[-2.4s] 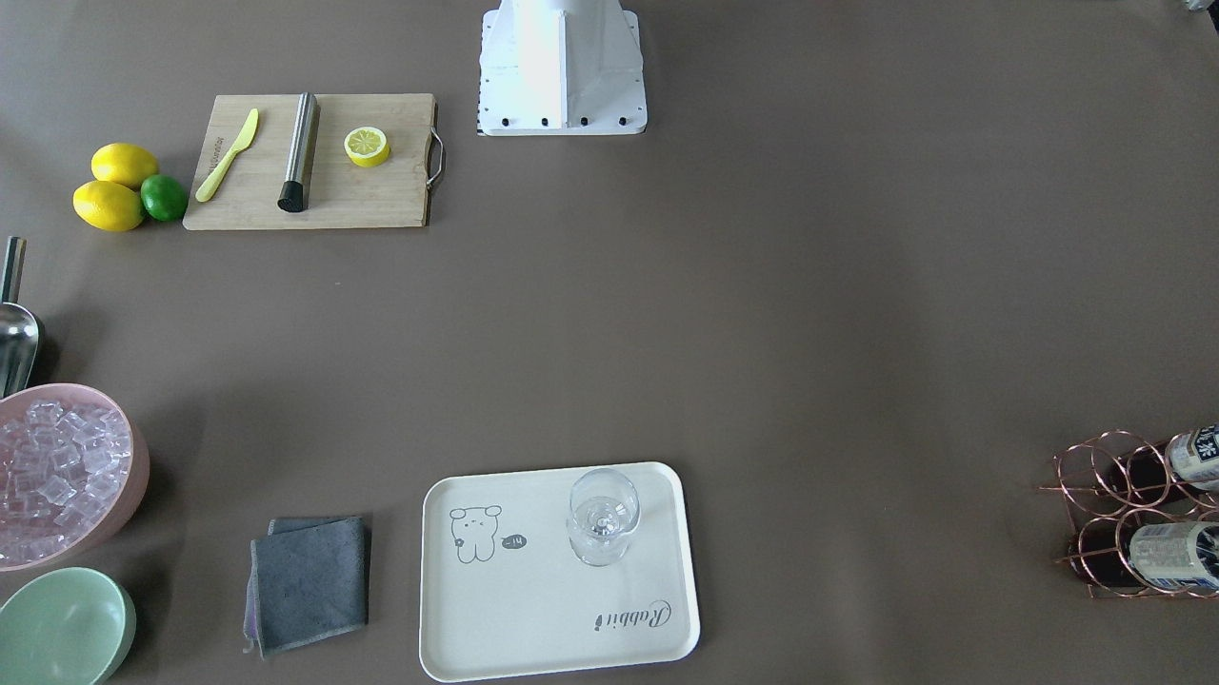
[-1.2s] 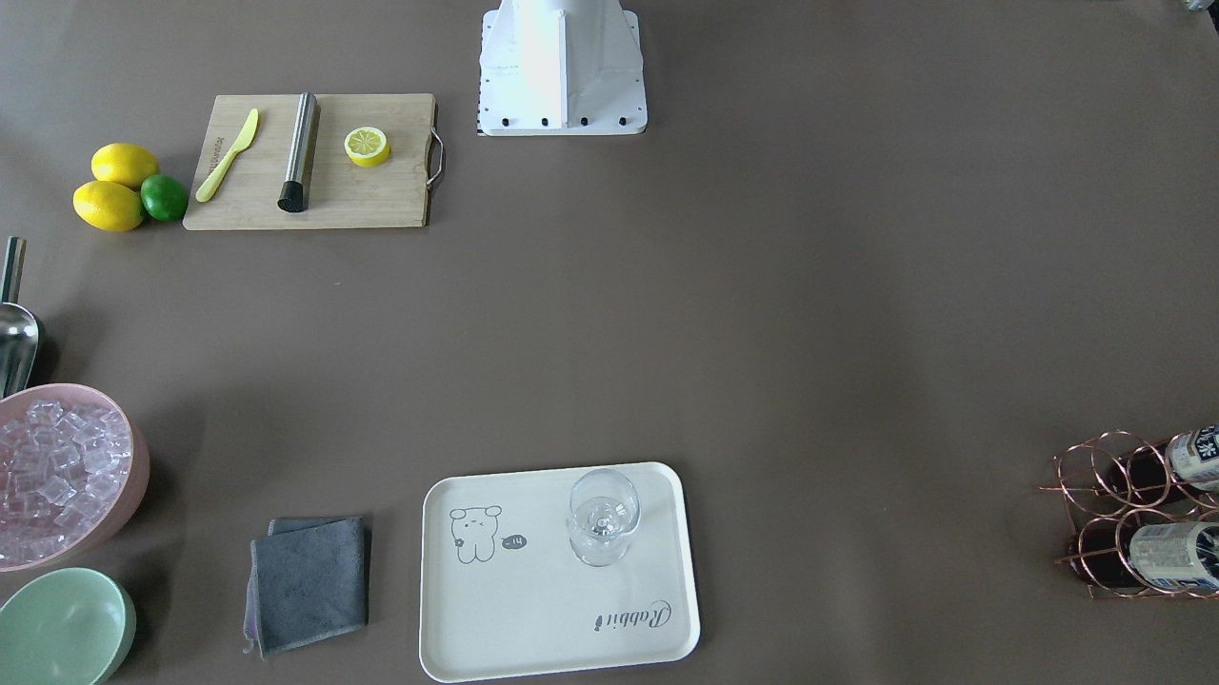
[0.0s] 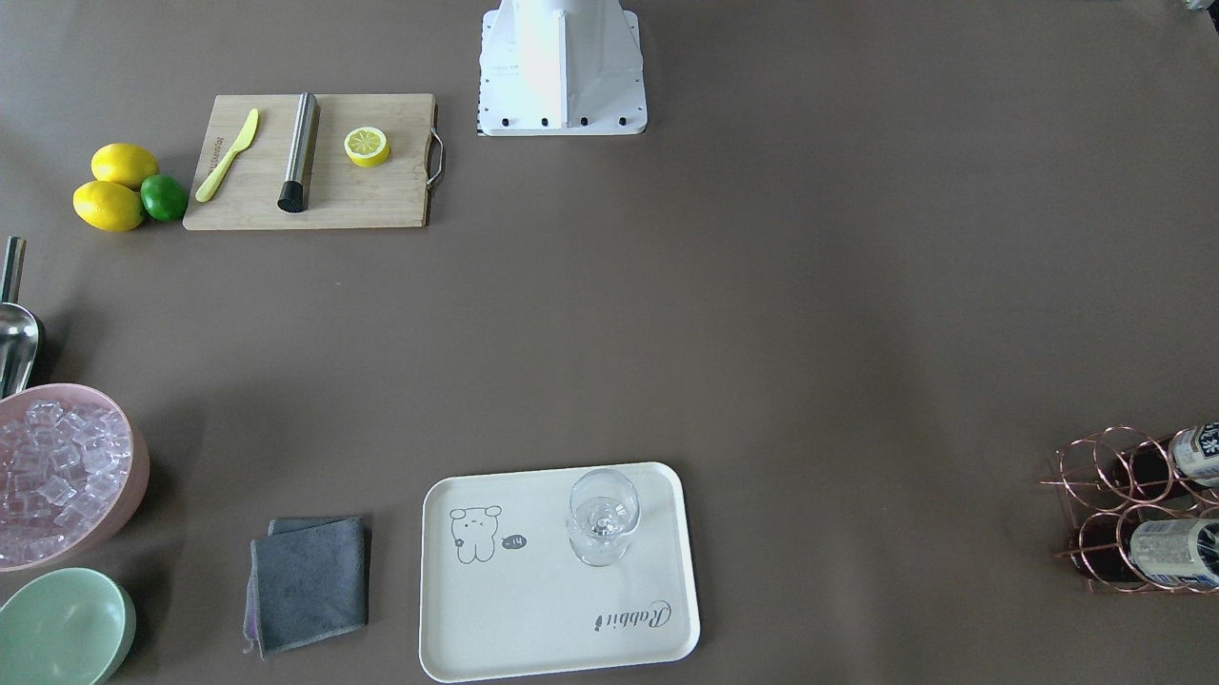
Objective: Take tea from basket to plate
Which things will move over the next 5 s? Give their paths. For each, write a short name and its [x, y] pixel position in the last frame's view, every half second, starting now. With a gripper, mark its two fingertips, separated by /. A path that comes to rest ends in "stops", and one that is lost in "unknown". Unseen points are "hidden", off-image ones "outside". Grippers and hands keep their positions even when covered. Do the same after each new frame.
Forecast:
copper wire basket: [1156, 510] [1091, 445] [1025, 381] [916, 338] [780, 308] [644, 279] [604, 267] stops
tea bottle with white cap: [1171, 552] [1079, 487] [986, 422] [863, 378] [722, 347] [580, 316] [539, 305] stops
tea bottle with white cap: [1194, 457] [1117, 390] [1041, 324] [925, 285] [785, 263] [645, 241] [602, 231] stops
tea bottle with white cap: hidden hidden [1114, 400] [1024, 379] [878, 347] [732, 314] [689, 298] [687, 290] [686, 281] [681, 288] [689, 282]
robot's left gripper: outside outside outside [1017, 246]/[1029, 264] [842, 204]/[852, 221] [678, 179]/[683, 194] [596, 170]/[598, 185] [590, 169]/[593, 183] [601, 174]/[604, 189] [614, 179]/[617, 194] [613, 184]/[616, 197]
robot's right gripper: outside outside outside [77, 288]/outside [111, 300]/[26, 369] [223, 253]/[162, 324] [302, 240]/[249, 315] [350, 234]/[304, 309] [378, 232]/[333, 304] [393, 238]/[351, 309] [419, 230]/[382, 300]

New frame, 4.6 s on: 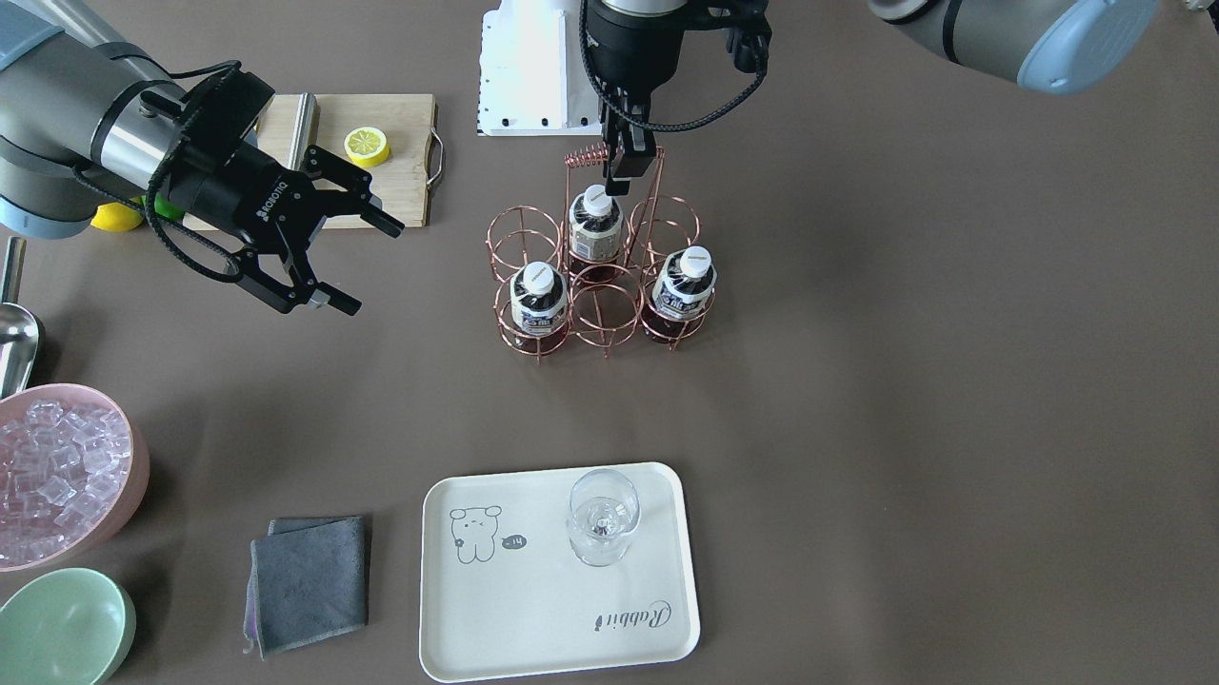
copper wire basket: [600, 264] [607, 259] [609, 257] [609, 255] [609, 255] [609, 255] [609, 255] [610, 255] [611, 256] [612, 257] [665, 271]
tea bottle with white cap: [537, 306] [550, 301] [547, 295] [545, 290] [545, 287] [545, 287] [545, 287] [543, 284] [530, 256] [516, 229] [493, 332]
tea bottle with white cap: [594, 230] [605, 225] [607, 220] [608, 216] [608, 215] [608, 215] [608, 215] [607, 215] [607, 218] [606, 221] [664, 234]
tea bottle with white cap: [680, 291] [693, 279] [691, 280] [689, 281] [689, 278] [689, 277] [689, 276] [689, 276] [688, 278] [688, 280] [748, 298]
robot's left gripper: [615, 181]/[618, 195] [614, 184]/[616, 197] [625, 173]/[628, 186] [627, 169]/[629, 182] [629, 170]/[632, 184] [630, 170]/[632, 184] [629, 170]/[631, 183] [627, 169]/[630, 182] [628, 169]/[631, 182] [630, 169]/[633, 183] [647, 161]/[650, 174]
robot's right gripper: [401, 235]/[361, 306] [424, 229]/[386, 299] [463, 212]/[433, 278] [528, 204]/[504, 269] [549, 212]/[527, 277] [558, 229]/[540, 285] [561, 238]/[546, 283] [559, 246]/[549, 272] [545, 225]/[533, 254] [513, 167]/[496, 202] [417, 249]/[388, 288]

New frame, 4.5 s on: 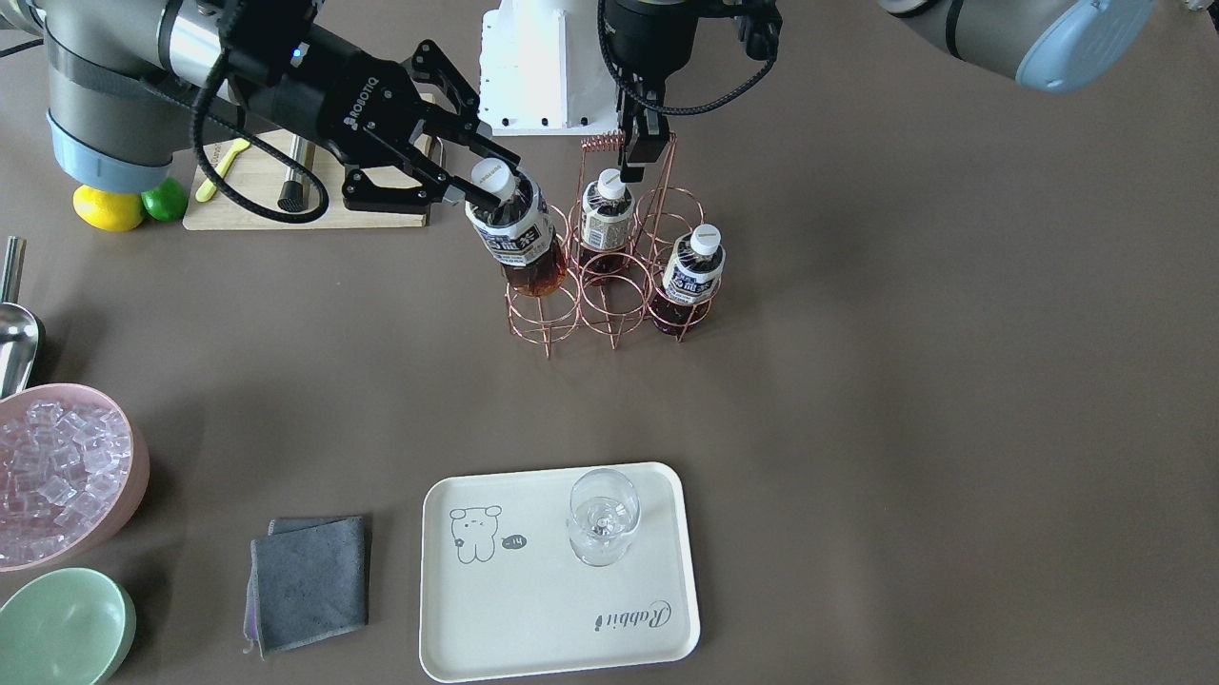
copper wire basket: [611, 257] [665, 271] [719, 284] [781, 303] [928, 366] [1054, 441] [1114, 489] [1148, 525] [1182, 560] [1178, 565] [1166, 562]
tea bottle with white cap: [516, 228] [493, 332] [470, 435] [452, 528] [478, 520] stops
tea bottle with white cap: [606, 221] [663, 234] [721, 247] [787, 264] [938, 328] [1071, 396] [1134, 442] [1170, 478] [1206, 514] [1209, 523] [1204, 525]
tea bottle with white cap: [688, 280] [748, 298] [808, 316] [877, 339] [1031, 411] [1153, 486] hidden hidden hidden hidden hidden
robot's left gripper: [630, 169]/[633, 183] [646, 161]/[650, 174] [719, 164]/[725, 178] [858, 202]/[864, 219] [1045, 275]/[1052, 294] outside outside outside outside outside outside
robot's right gripper: [513, 167]/[496, 202] [418, 248]/[389, 287] [370, 478]/[334, 518] [458, 501]/[431, 533] [491, 486]/[469, 513] [493, 481]/[469, 510] [498, 453]/[438, 525] [474, 441]/[410, 521] [377, 469]/[305, 546] [190, 451]/[104, 520] outside

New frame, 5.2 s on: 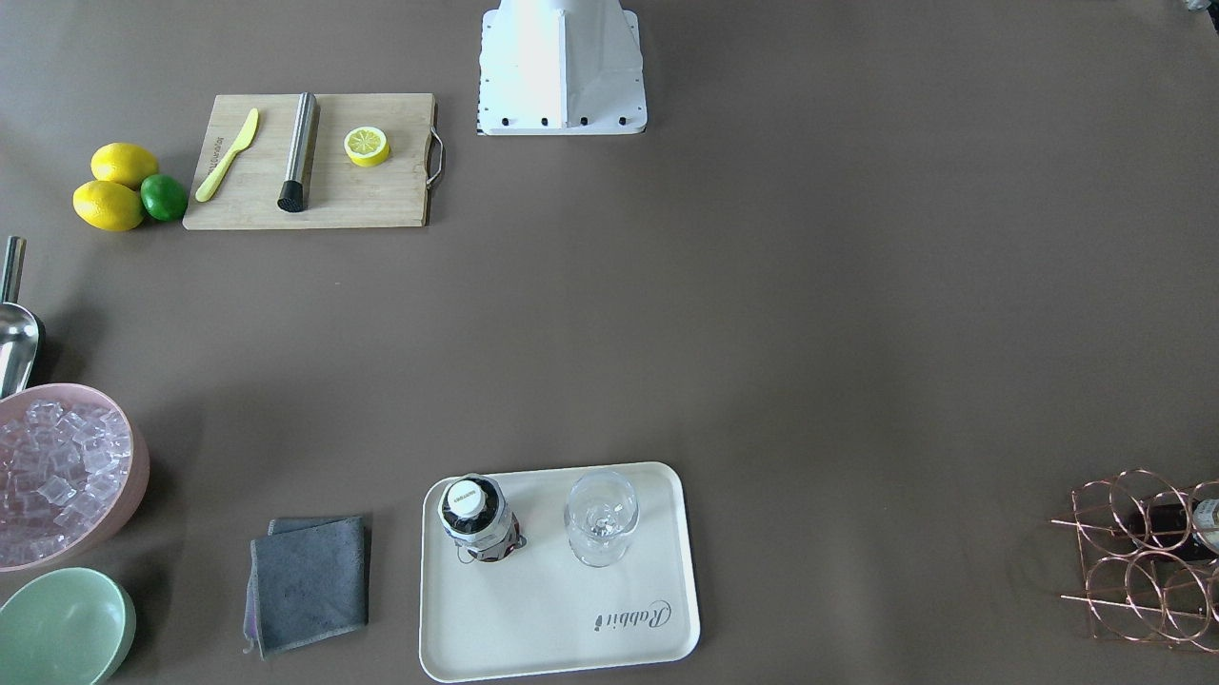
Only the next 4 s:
robot's left gripper: outside outside outside outside outside/[1191, 248] outside/[1166, 231] outside/[1193, 246] outside outside

